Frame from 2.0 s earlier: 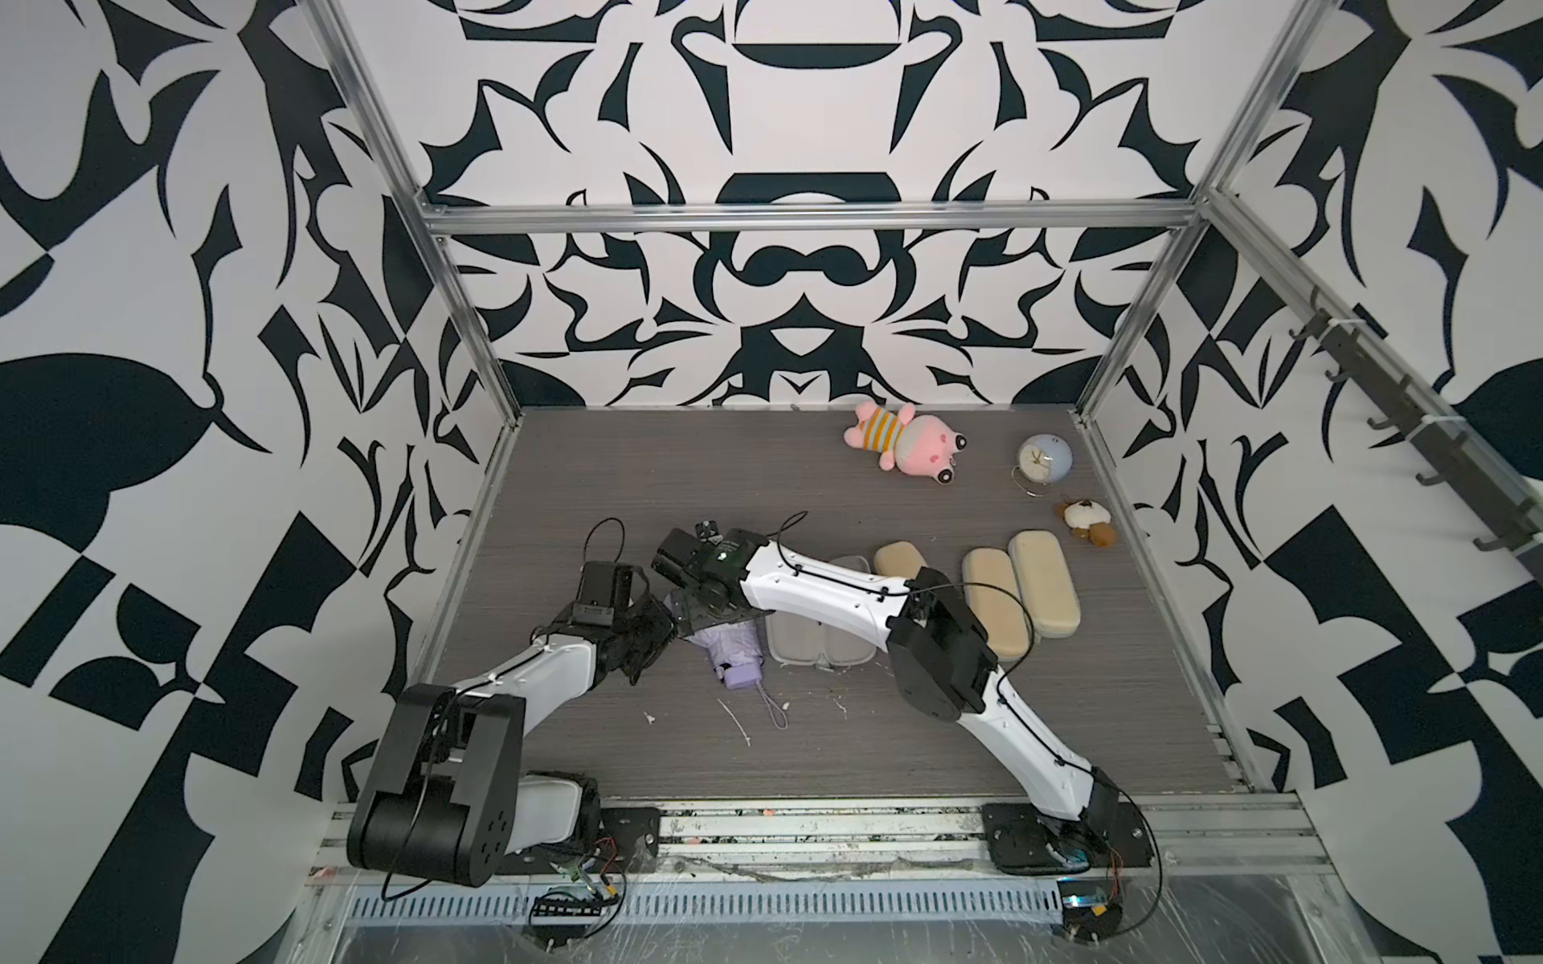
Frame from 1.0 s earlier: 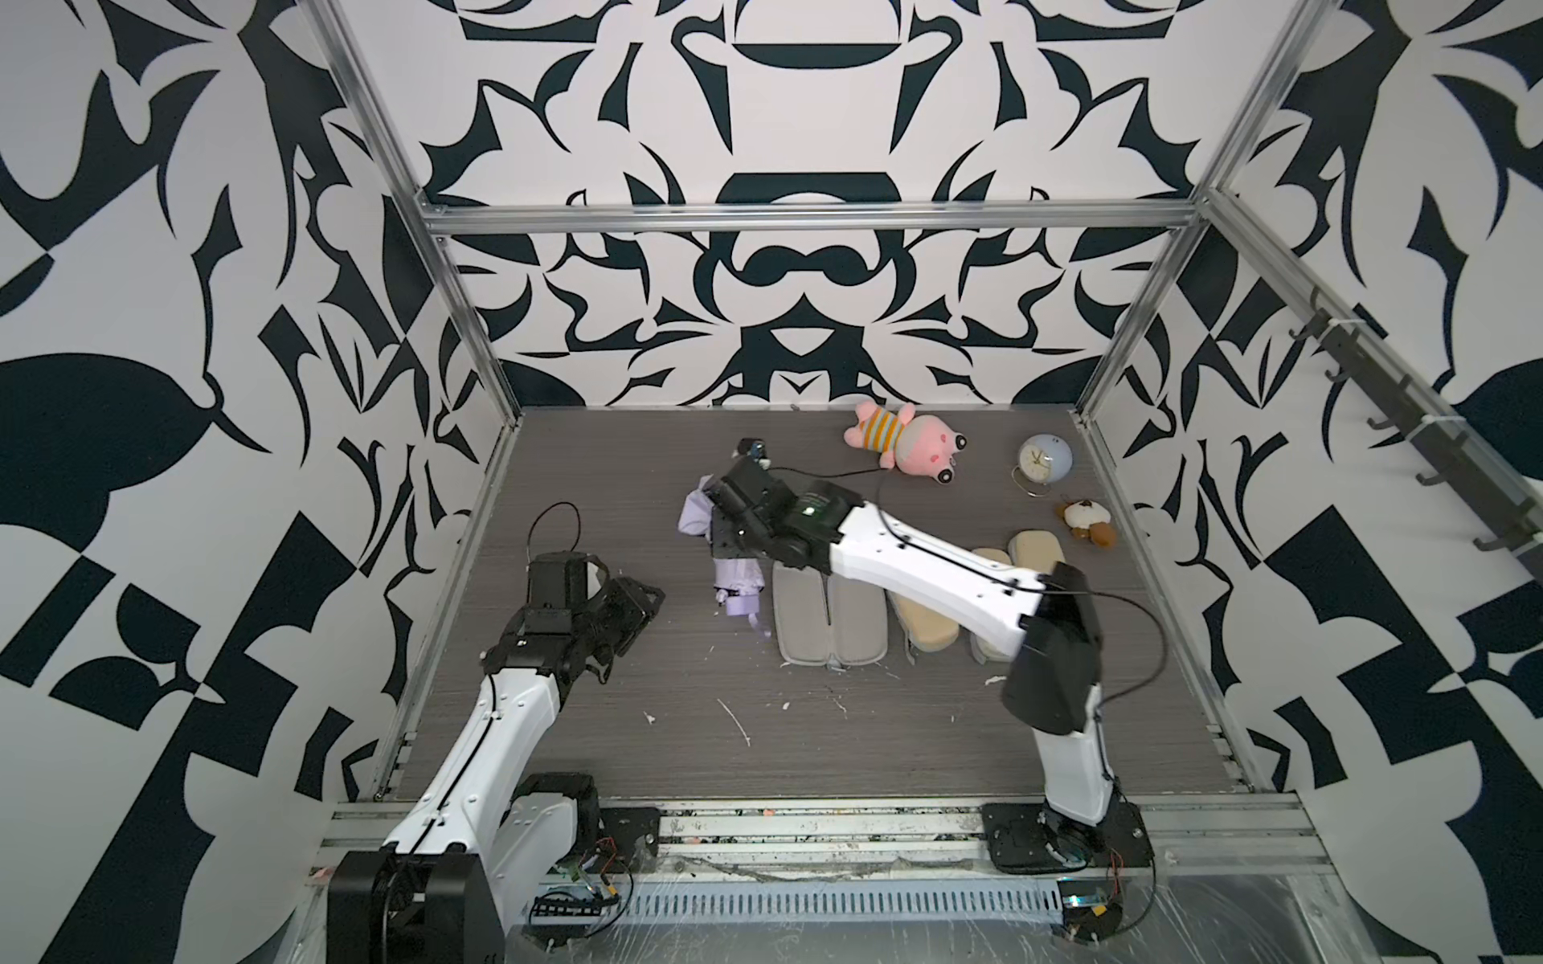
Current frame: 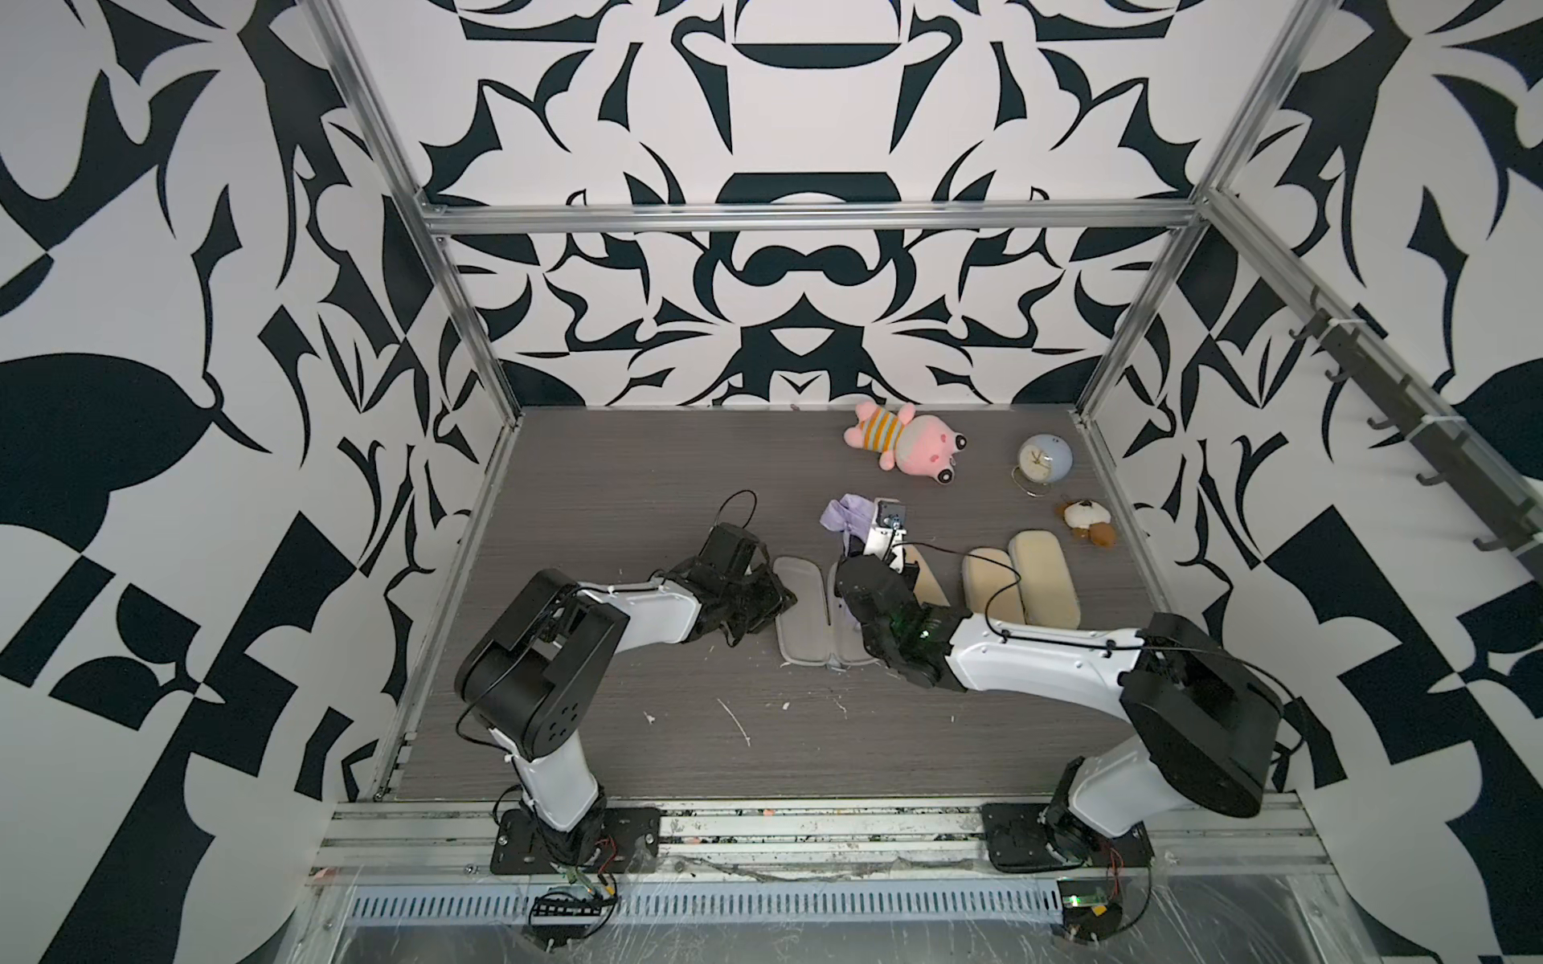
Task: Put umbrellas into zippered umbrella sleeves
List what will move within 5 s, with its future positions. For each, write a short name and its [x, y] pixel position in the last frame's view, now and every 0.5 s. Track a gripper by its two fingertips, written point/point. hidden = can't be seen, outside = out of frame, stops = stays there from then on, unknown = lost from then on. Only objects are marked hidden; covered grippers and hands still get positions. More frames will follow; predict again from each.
folded lilac umbrella: [856, 552] [856, 586] [854, 549] [841, 558] [845, 591] [843, 605] [837, 612] [834, 627] stops
left gripper: [796, 595]/[788, 610] [799, 600]/[790, 614] [792, 602]/[785, 617] [791, 607]/[784, 622] [791, 609]/[784, 624] [787, 612]/[780, 625] [784, 615]/[776, 627] stops
right gripper: [844, 545]/[868, 540] [842, 582]/[867, 577] [841, 539]/[868, 534] [831, 546]/[855, 541] [833, 579]/[857, 575] [826, 590]/[851, 583] [813, 595]/[841, 586] [813, 607]/[844, 602] [806, 588]/[837, 587] [806, 589]/[837, 589] [812, 598]/[843, 598]

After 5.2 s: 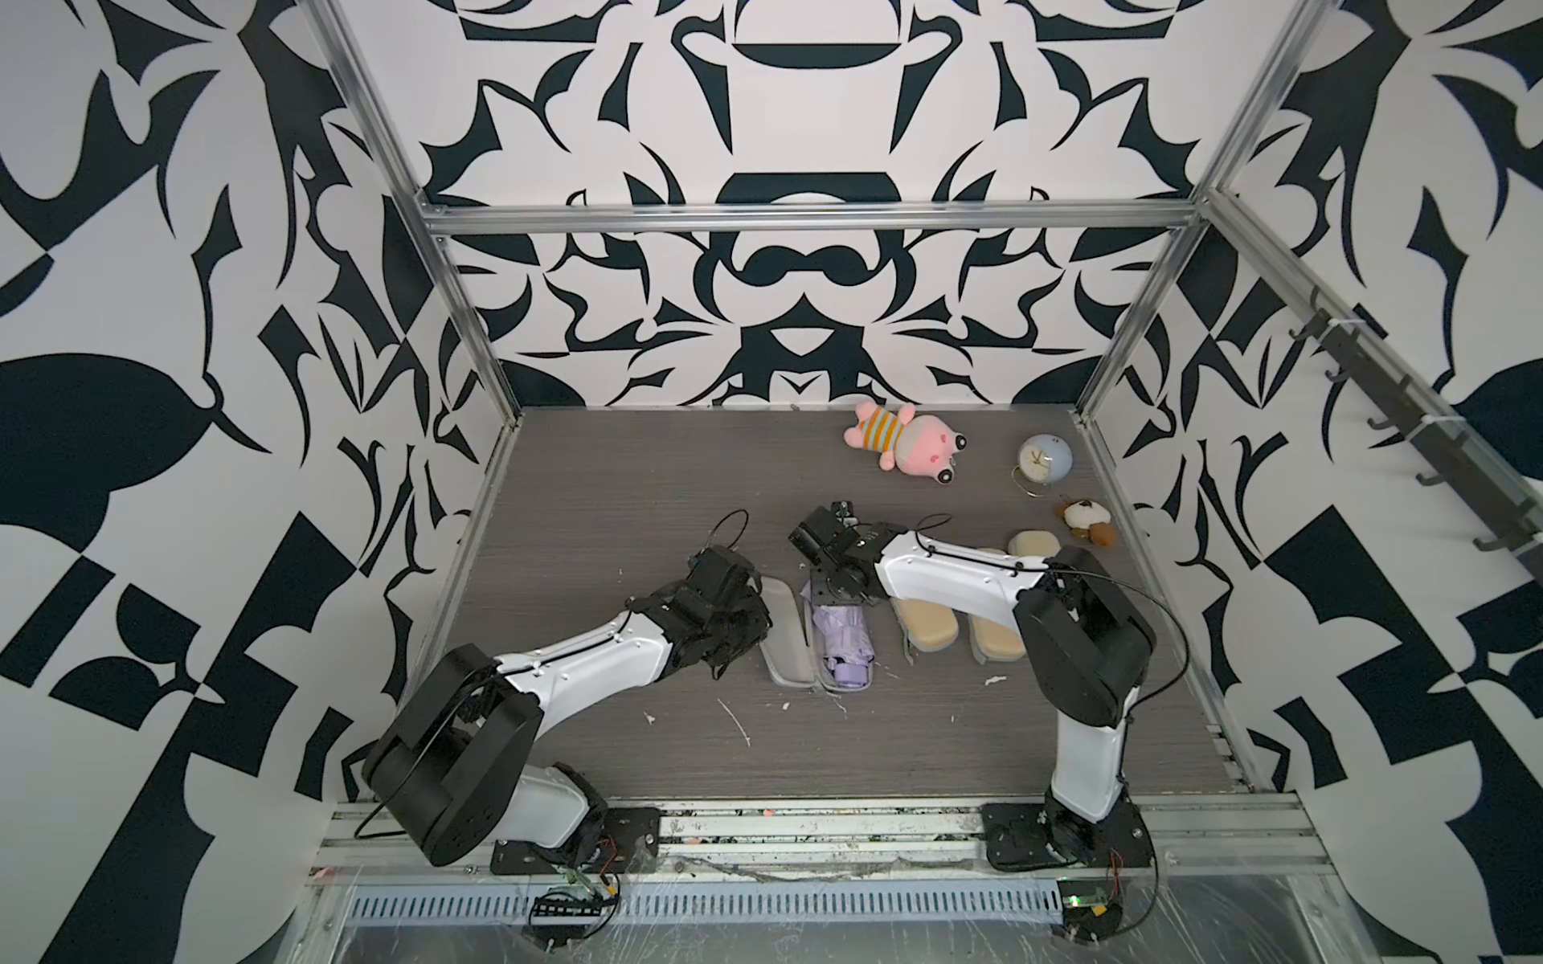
lilac zippered sleeve with grey lining: [815, 634] [815, 638] [820, 642] [826, 645] [831, 641] [840, 640] stops
left gripper: [774, 622]/[767, 634] [774, 622]/[767, 634] [787, 601]/[780, 615] [802, 580]/[794, 595] [812, 580]/[802, 594] [833, 590]/[823, 603] [847, 603]/[834, 617] [838, 615]/[824, 630] [839, 634]/[817, 648] [824, 630]/[807, 644] [824, 623]/[807, 640]
right gripper: [815, 600]/[846, 600] [817, 606]/[848, 606] [811, 601]/[832, 606] [818, 594]/[827, 605] [864, 595]/[872, 609] [849, 619]/[861, 630] [848, 636]/[862, 646] [842, 634]/[859, 646] [839, 634]/[858, 646] [860, 615]/[873, 627] [867, 612]/[879, 622]

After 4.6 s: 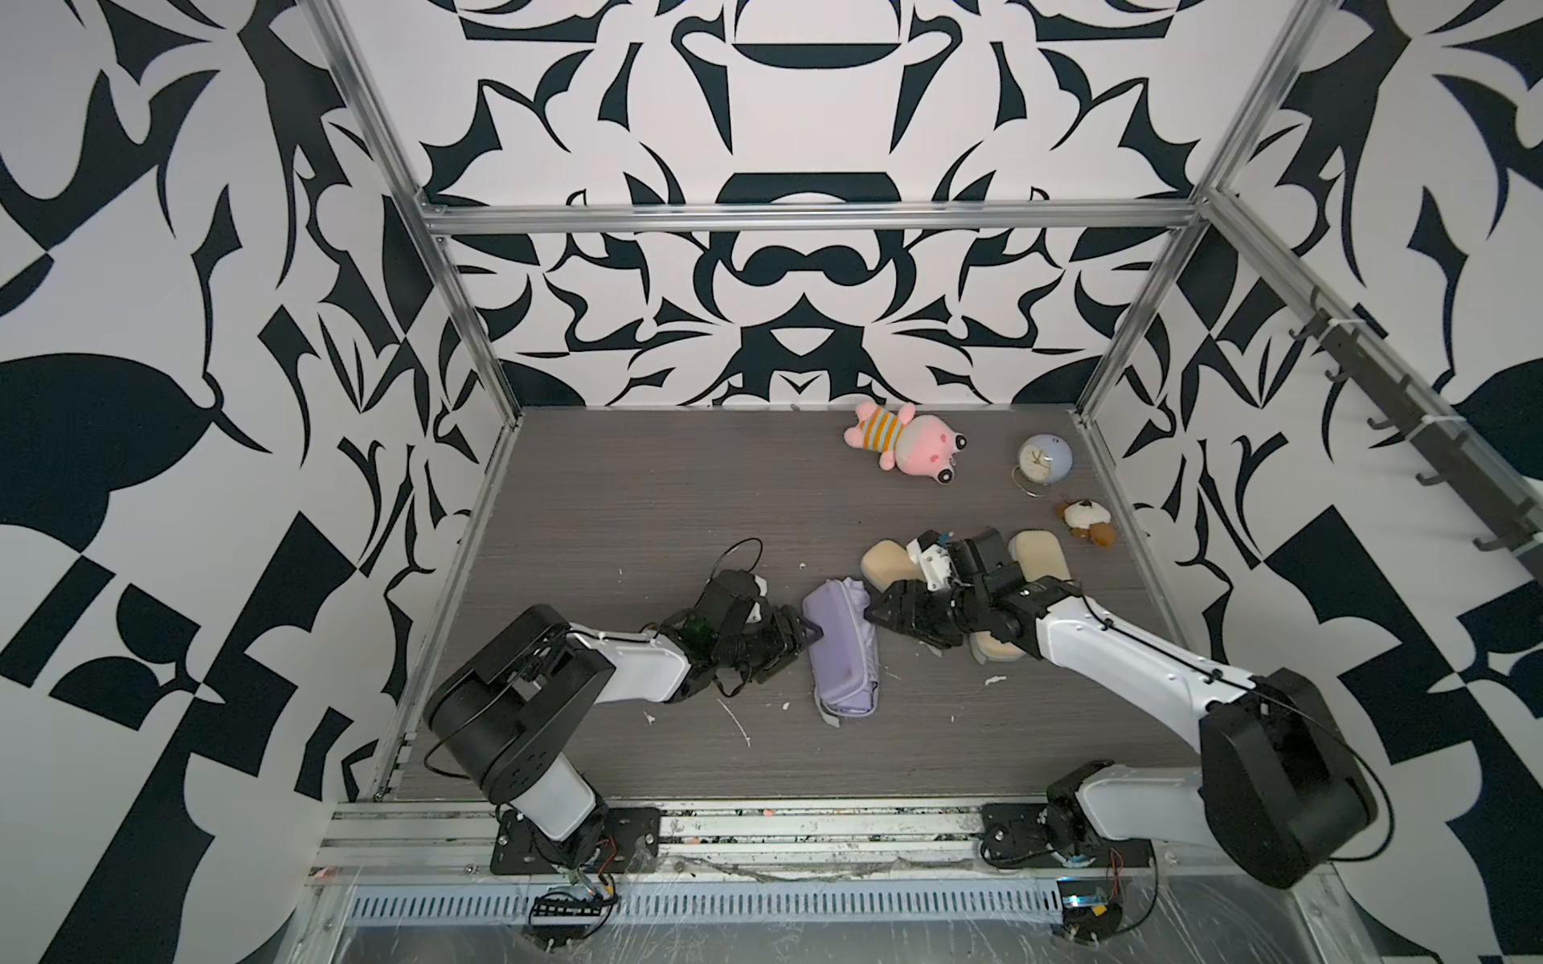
lilac zippered sleeve with grey lining: [841, 648] [841, 648] [838, 649] [834, 653] [837, 668] [823, 665] [811, 652] [799, 637] [787, 623] [778, 604] [778, 589]
left gripper: [822, 629]/[805, 643] [824, 622]/[807, 639] [834, 618]/[814, 634] [841, 622]/[826, 636] [844, 639]/[825, 651] [817, 636]/[800, 651] [805, 613]/[787, 632] [795, 588]/[775, 612] [784, 563]/[763, 592] [771, 544]/[751, 573] [766, 534]/[746, 564]
right gripper: [863, 612]/[875, 624] [868, 612]/[880, 622] [860, 612]/[870, 626] [863, 628]/[877, 640] [839, 641]/[858, 656] [832, 646]/[852, 656] [821, 639]/[841, 650] [810, 632]/[829, 643] [799, 625]/[818, 637] [775, 598]/[797, 610] [770, 577]/[793, 590]

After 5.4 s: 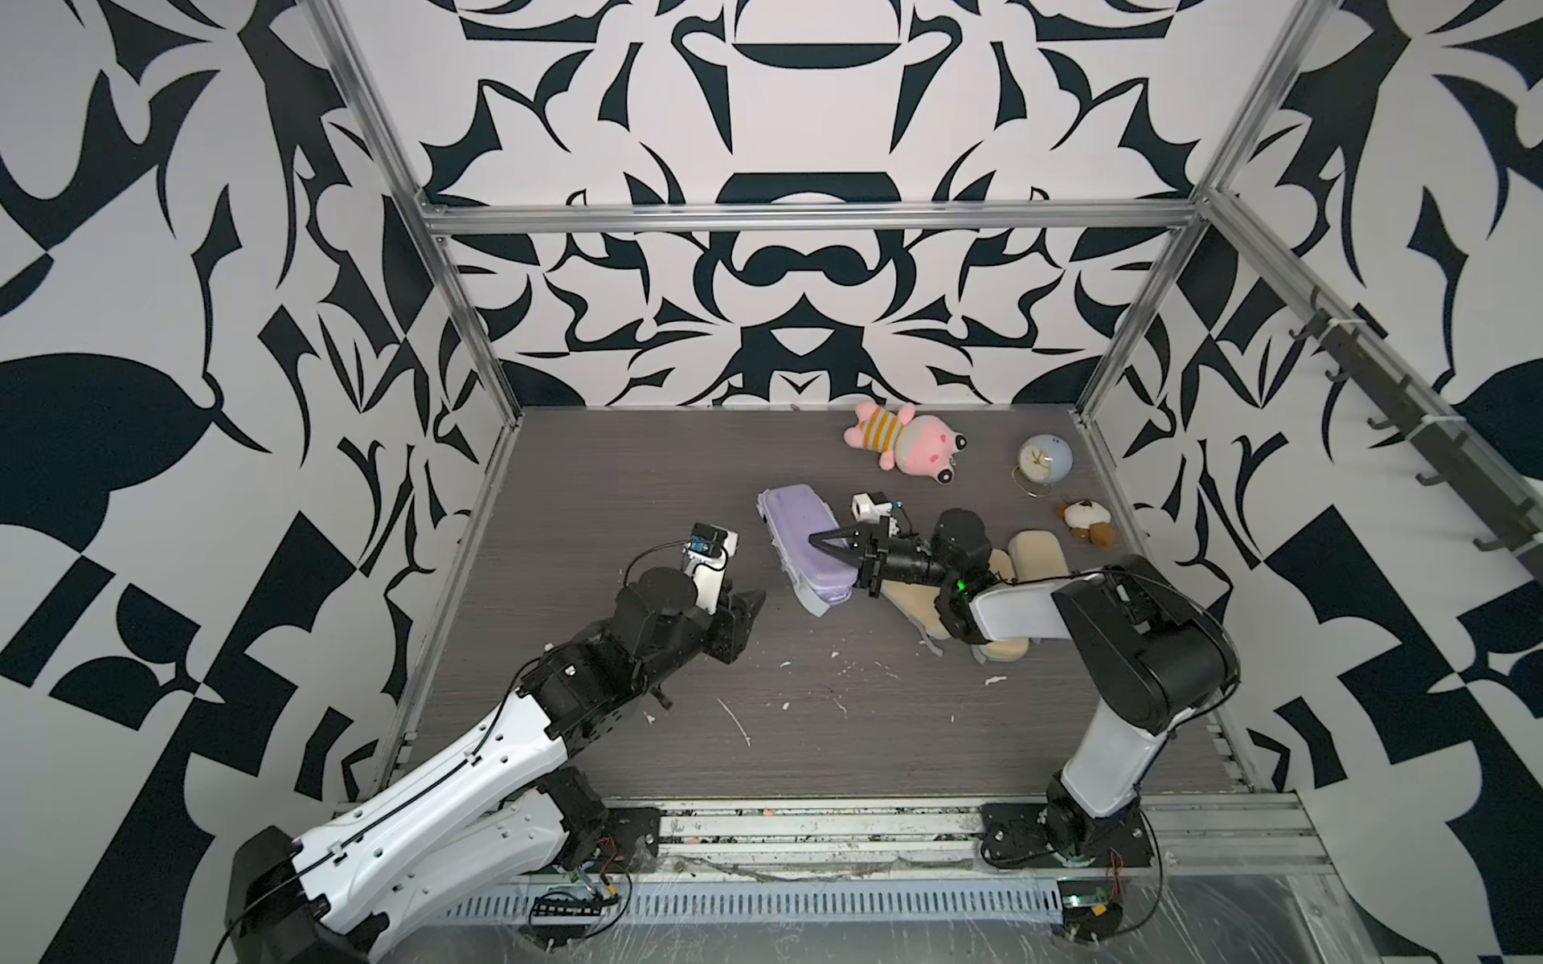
lilac zippered sleeve with grey lining: [808, 547] [809, 563] [809, 570] [808, 576] [810, 583] [801, 595] [823, 577] [823, 560] [816, 541] [798, 526] [791, 542]
left gripper: [764, 593]/[750, 612] [781, 612]/[767, 628] [793, 611]/[780, 627] [793, 610]/[781, 629] [767, 615]/[759, 627] [728, 564]/[716, 576] [756, 572]/[742, 596] [799, 564]/[778, 594] [804, 562]/[782, 593] [778, 546]/[762, 564] [764, 558]/[749, 570]
right gripper: [808, 537]/[827, 552] [809, 553]/[829, 566] [809, 561]/[828, 573] [808, 566]/[827, 578] [810, 574]/[829, 586] [801, 590]/[822, 600] [821, 572]/[840, 594] [819, 557]/[836, 589] [812, 539]/[826, 576] [847, 529]/[871, 560] [875, 516]/[892, 549]

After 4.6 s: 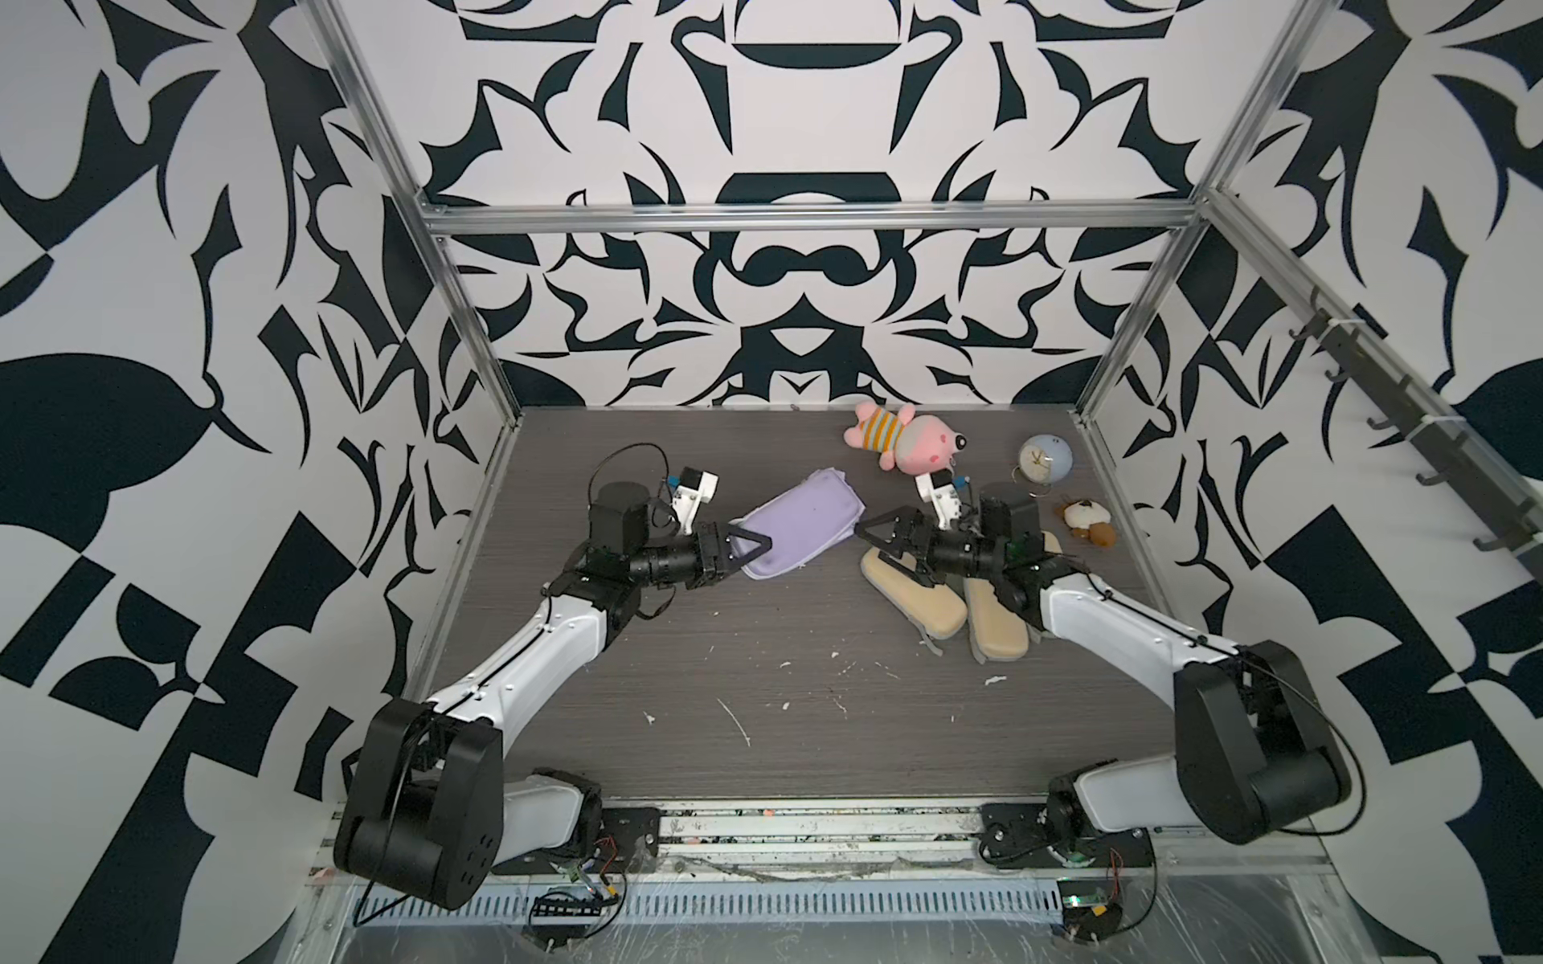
lilac zippered sleeve with grey lining: [793, 523] [791, 547] [803, 566] [793, 569] [785, 584] [797, 603] [813, 646] [807, 645] [801, 644] [791, 641] [786, 622]
left gripper: [771, 542]/[757, 557] [762, 562]/[747, 574] [769, 574]/[757, 583] [766, 556]/[752, 575] [763, 546]/[746, 577] [778, 562]/[759, 592] [793, 598]/[771, 627] [790, 598]/[768, 627] [786, 598]/[764, 627] [781, 595]/[759, 624] [796, 595]/[774, 622]
right gripper: [856, 528]/[882, 557] [880, 513]/[894, 547] [832, 530]/[851, 547] [821, 545]/[841, 565] [808, 570]/[830, 598] [828, 595]/[847, 621] [865, 643]/[880, 660] [847, 638]/[866, 659] [828, 632]/[852, 658] [815, 631]/[839, 658] [805, 622]/[829, 648]

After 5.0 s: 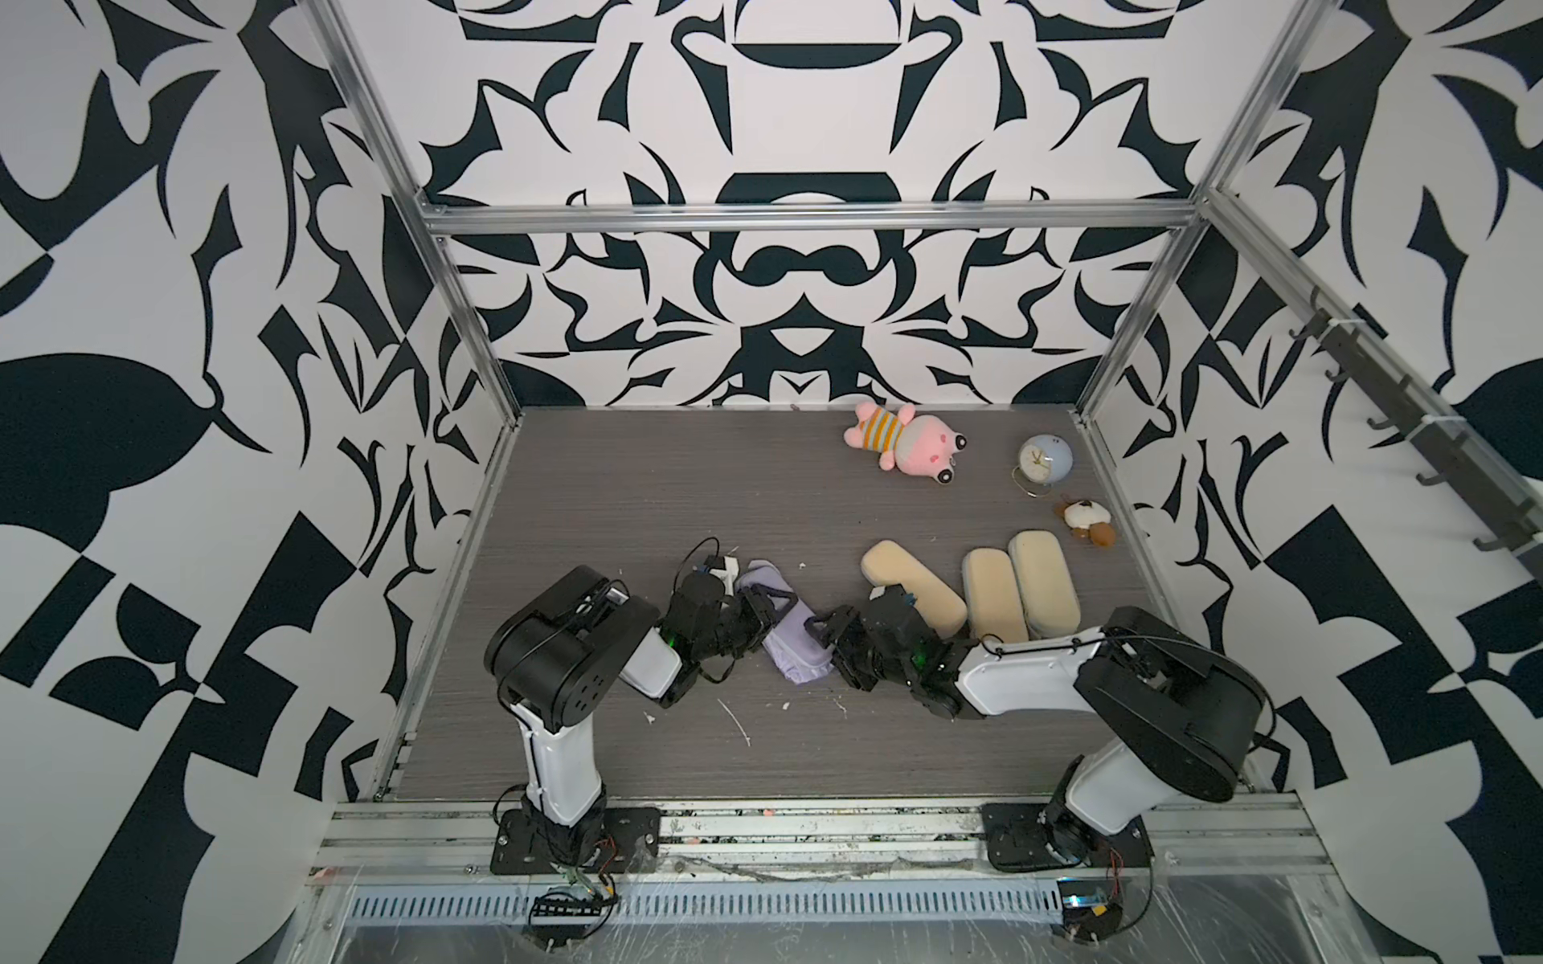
lilac zippered sleeve with grey lining: [786, 622] [774, 607] [774, 619] [788, 576] [810, 578] [794, 586] [776, 607] [767, 596] [758, 580] stops
left gripper: [796, 595]/[774, 622] [788, 581]/[769, 612] [788, 602]/[767, 627] [808, 564]/[788, 581] [837, 564]/[815, 578] [813, 552]/[794, 574] [791, 559]/[771, 588] [785, 551]/[767, 576] [785, 542]/[769, 558] stops
right gripper: [805, 622]/[829, 648] [801, 605]/[817, 636] [793, 615]/[817, 639] [825, 581]/[846, 605] [793, 581]/[815, 593] [777, 593]/[799, 606] [750, 612]/[771, 624] [775, 609]/[796, 622] [812, 610]/[831, 624] [794, 622]/[809, 636] [787, 618]/[802, 633]

